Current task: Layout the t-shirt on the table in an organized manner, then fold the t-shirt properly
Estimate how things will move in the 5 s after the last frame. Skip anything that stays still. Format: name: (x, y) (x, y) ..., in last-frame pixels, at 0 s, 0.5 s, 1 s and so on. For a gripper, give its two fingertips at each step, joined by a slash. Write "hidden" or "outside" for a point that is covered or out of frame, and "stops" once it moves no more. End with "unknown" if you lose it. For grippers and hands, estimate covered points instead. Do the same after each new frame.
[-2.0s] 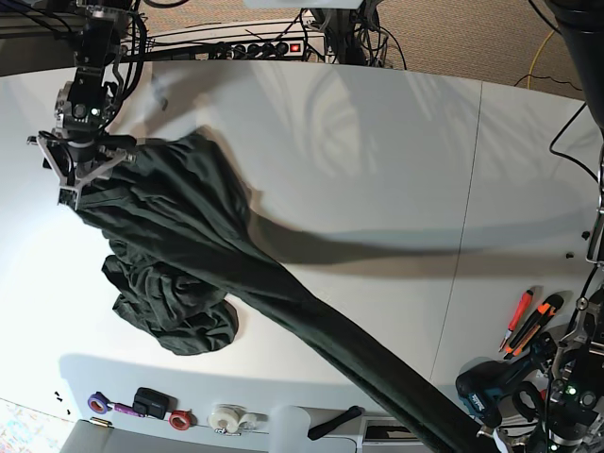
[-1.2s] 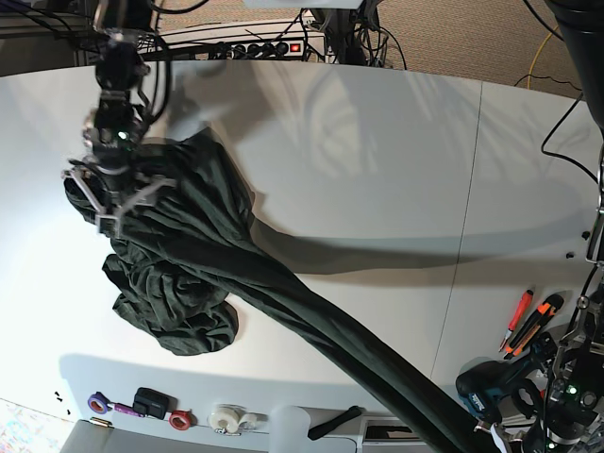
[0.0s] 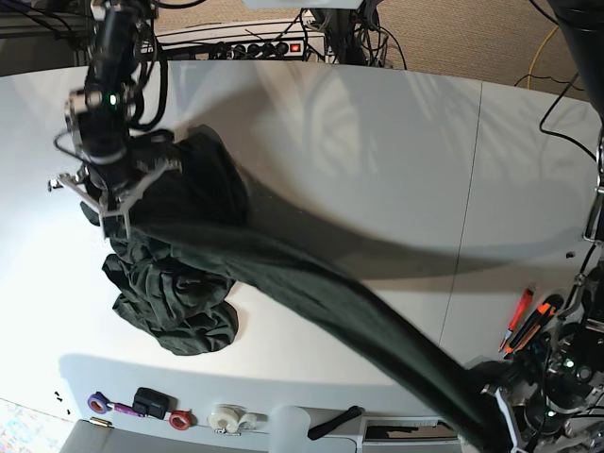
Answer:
dark green long-sleeved t-shirt: (234, 274) (227, 253) (222, 233) (220, 218) (217, 215) (225, 222) (231, 224) (231, 205) (231, 185) (231, 168) (232, 166)
robot's left gripper: outside (521, 381)/(520, 380) (539, 358)/(537, 357) (529, 292)/(528, 292) (508, 310)/(506, 310) (535, 343)/(533, 342) (517, 261)/(516, 260) (550, 196)/(549, 196) (522, 161)/(521, 161) (521, 157)/(520, 157) (524, 156)/(516, 154)
robot's right gripper: (127, 206)/(125, 206) (118, 145)/(116, 146) (45, 143)/(44, 143) (46, 137)/(44, 137) (50, 180)/(49, 180) (20, 282)/(18, 283) (28, 221)/(27, 221) (83, 141)/(82, 141) (79, 107)/(78, 107) (56, 93)/(55, 94) (64, 98)/(45, 100)

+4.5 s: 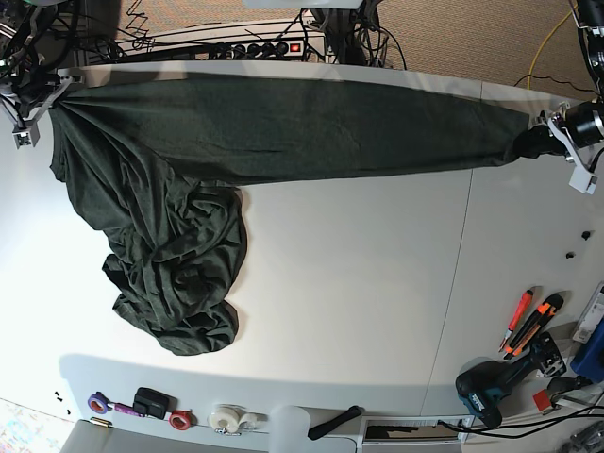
robot's left gripper: (521, 157)/(520, 157) (524, 156)/(516, 154) (545, 199)/(537, 196) (526, 263)/(518, 259) (372, 273)/(361, 265) (222, 296)/(208, 280) (209, 289)/(198, 273) (220, 263)/(207, 248) (219, 262)/(216, 258) (220, 246)/(218, 245) (211, 300)/(210, 299)
robot's right gripper: (56, 93)/(55, 94) (64, 98)/(45, 100) (17, 132)/outside (64, 190)/(46, 186) (95, 157)/(75, 155) (97, 123)/(78, 121) (102, 122)/(82, 120) (102, 122)/(82, 120) (102, 122)/(82, 120) (102, 122)/(82, 120) (96, 120)/(76, 118)

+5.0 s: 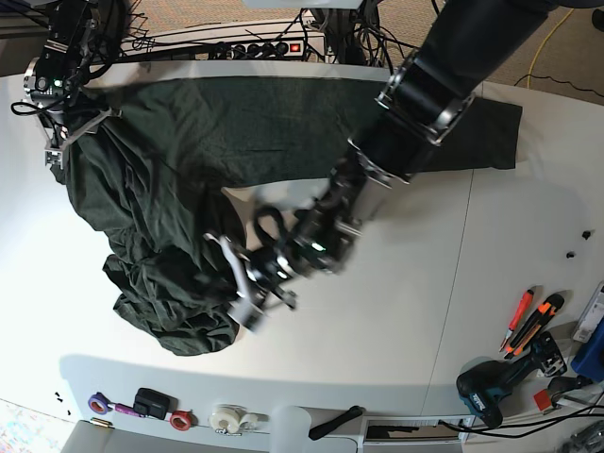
dark green long-sleeved t-shirt: (232, 168) (237, 176) (238, 177) (238, 177) (239, 179) (242, 184) (246, 189) (247, 192) (247, 192) (253, 195) (264, 199)
robot's left gripper: (211, 300)/(210, 299) (303, 280)/(294, 274) (275, 306)/(256, 292) (243, 295)/(227, 275) (238, 288)/(237, 287) (289, 325)/(288, 325) (382, 276)/(381, 276) (366, 323)/(344, 313) (342, 310)/(322, 294) (396, 336)/(395, 336) (439, 303)/(424, 304)

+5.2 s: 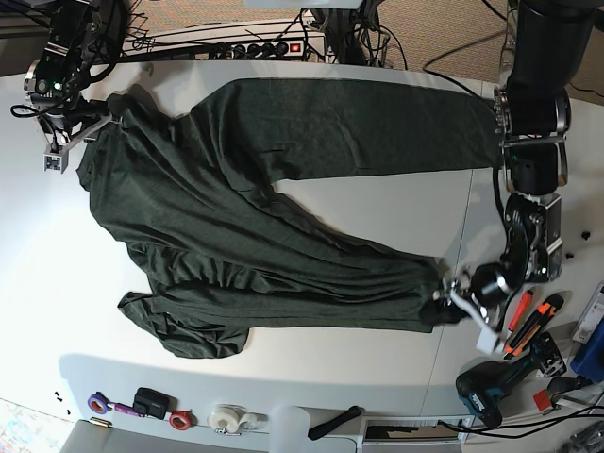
dark green long-sleeved t-shirt: (269, 201) (269, 201) (271, 202) (282, 208) (311, 223) (311, 223) (290, 211) (273, 203) stops
robot's left gripper: (443, 322)/(425, 323) (342, 347)/(323, 332) (299, 316)/(298, 316) (377, 349)/(377, 349) (434, 331)/(413, 325) (376, 339)/(355, 329) (416, 324)/(396, 316) (384, 291)/(370, 282) (412, 271)/(405, 267) (462, 246)/(455, 242) (453, 203)/(448, 200)
robot's right gripper: (96, 128)/(77, 125) (94, 143)/(75, 139) (95, 142)/(75, 138) (95, 141)/(75, 138) (93, 156)/(74, 152) (136, 210)/(116, 210) (129, 174)/(127, 175) (75, 142)/(73, 142) (77, 142)/(76, 142) (77, 142)/(76, 142) (74, 150)/(73, 150)

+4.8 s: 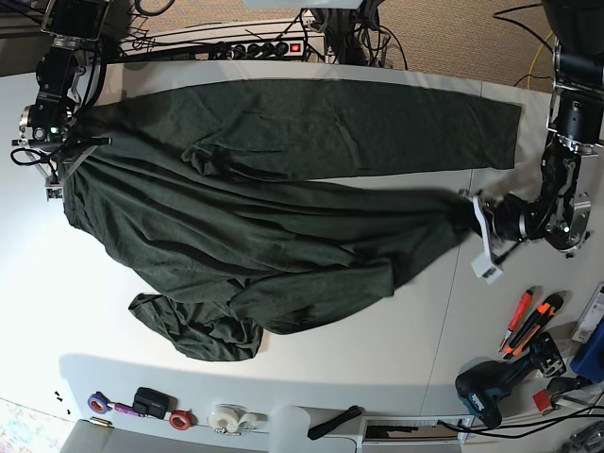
robot's left gripper: (456, 213)/(450, 210) (482, 253)/(476, 249) (397, 280)/(381, 270) (386, 273)/(371, 263) (387, 268)/(372, 258) (386, 272)/(371, 262) (356, 302)/(339, 293) (310, 334)/(293, 328) (281, 326)/(264, 318) (274, 314)/(258, 303) (273, 305)/(255, 291)
robot's right gripper: (77, 142)/(76, 142) (58, 214)/(57, 214) (111, 166)/(110, 167) (96, 154)/(70, 159) (76, 187)/(66, 187) (69, 171)/(68, 171) (62, 206)/(62, 206) (183, 214)/(182, 214) (248, 237)/(247, 237) (254, 210)/(254, 210) (261, 186)/(261, 186)

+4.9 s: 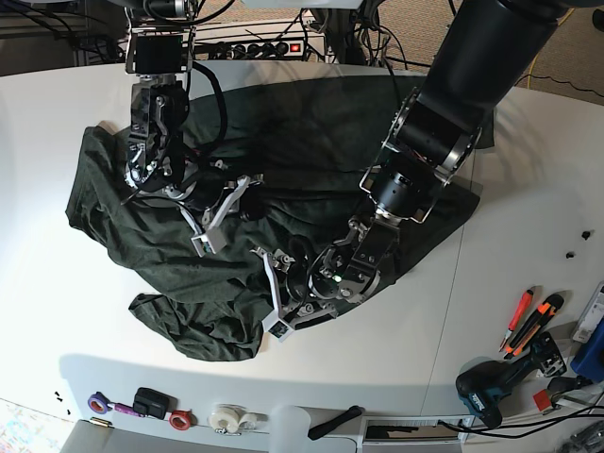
robot's left gripper: (271, 304)/(255, 292) (290, 313)/(270, 298) (282, 302)/(274, 297) (322, 337)/(321, 337) (394, 359)/(392, 358) (415, 375)/(399, 369) (452, 359)/(436, 355) (423, 318)/(413, 317) (400, 253)/(399, 253) (405, 245)/(404, 245) (457, 233)/(456, 233)
robot's right gripper: (261, 190)/(260, 190) (263, 168)/(263, 168) (258, 159)/(258, 159) (258, 159)/(257, 159) (258, 159)/(257, 159) (258, 159)/(257, 159) (244, 158)/(243, 159) (231, 234)/(230, 234) (235, 240)/(234, 240) (213, 228)/(212, 228) (200, 231)/(200, 231)

